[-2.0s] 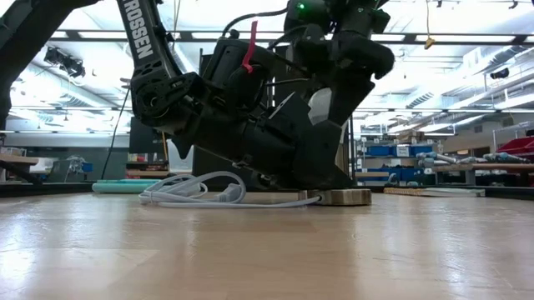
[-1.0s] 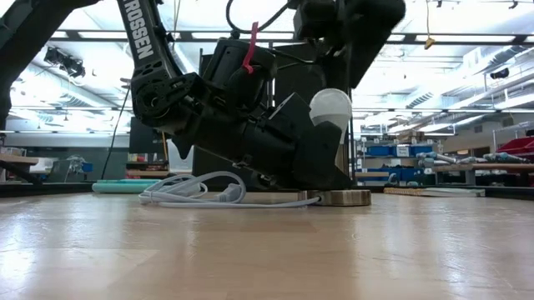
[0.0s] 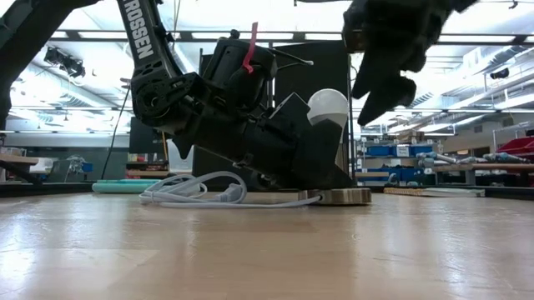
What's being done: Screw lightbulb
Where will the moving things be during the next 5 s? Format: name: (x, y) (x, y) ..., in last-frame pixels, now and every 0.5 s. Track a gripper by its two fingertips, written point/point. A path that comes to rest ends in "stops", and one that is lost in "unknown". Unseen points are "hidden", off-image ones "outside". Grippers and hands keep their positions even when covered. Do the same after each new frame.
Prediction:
robot's right gripper: (354, 97)/(360, 123) (330, 131)/(341, 149) (350, 148)/(363, 156) (352, 121)/(354, 137) (336, 137)/(342, 155) (328, 136)/(339, 153) (369, 153)/(382, 162) (334, 124)/(341, 141) (354, 149)/(365, 156) (353, 123)/(353, 143) (332, 137)/(340, 152)

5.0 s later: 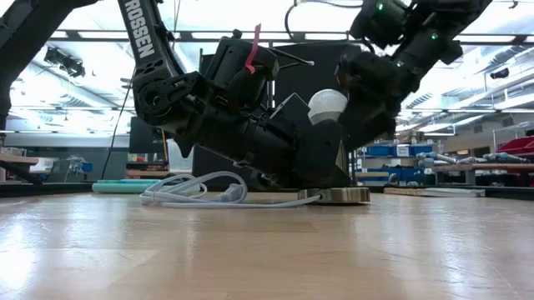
white light bulb: (329, 117) (329, 120) (323, 120) (320, 121) (333, 129) (356, 142) (380, 160) (396, 180) (397, 183) stops
brass lamp socket with white cord: (333, 176) (333, 176) (333, 176) (333, 176) (329, 176) (323, 177) (317, 178) (314, 178) (310, 178) stops
robot's left gripper: (331, 193)/(348, 190) (330, 193)/(347, 191) (331, 193)/(347, 190) (331, 193)/(348, 190) (330, 192)/(348, 190) (333, 182)/(352, 178) (314, 185)/(333, 183) (310, 189)/(329, 188) (306, 185)/(329, 183) (300, 157)/(321, 152) (289, 121)/(306, 101)
robot's right gripper: (332, 137)/(340, 152) (365, 134)/(369, 150) (331, 130)/(336, 148) (302, 141)/(310, 157) (303, 131)/(307, 140) (340, 136)/(344, 142) (382, 173)/(388, 177) (409, 198)/(415, 202) (405, 190)/(417, 199) (393, 147)/(403, 162) (399, 35)/(393, 70)

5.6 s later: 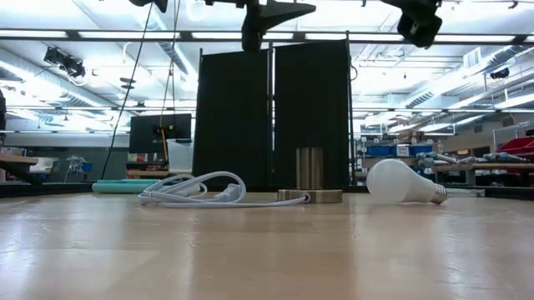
robot's left gripper: (314, 7)/outside outside outside outside outside outside (189, 22)/outside (169, 47)/(155, 12) (157, 37)/(142, 3) (141, 17)/outside (151, 68)/(143, 39)
robot's right gripper: outside outside outside outside/(370, 26) outside/(371, 23) outside/(375, 21) (404, 28)/(386, 63) (414, 61)/(397, 93) outside/(412, 29) outside/(424, 14) (456, 5)/(428, 42)

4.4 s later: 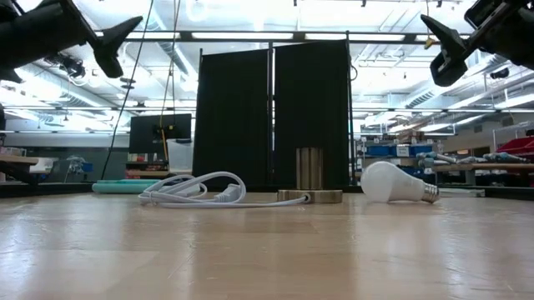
robot's left gripper: (145, 21)/outside (148, 53)/(138, 22) (150, 104)/(148, 78) (150, 104)/(148, 78) (151, 95)/(148, 69) stops
robot's right gripper: outside/(421, 16) outside/(429, 31) (452, 27)/(427, 63) (443, 47)/(423, 79) stops

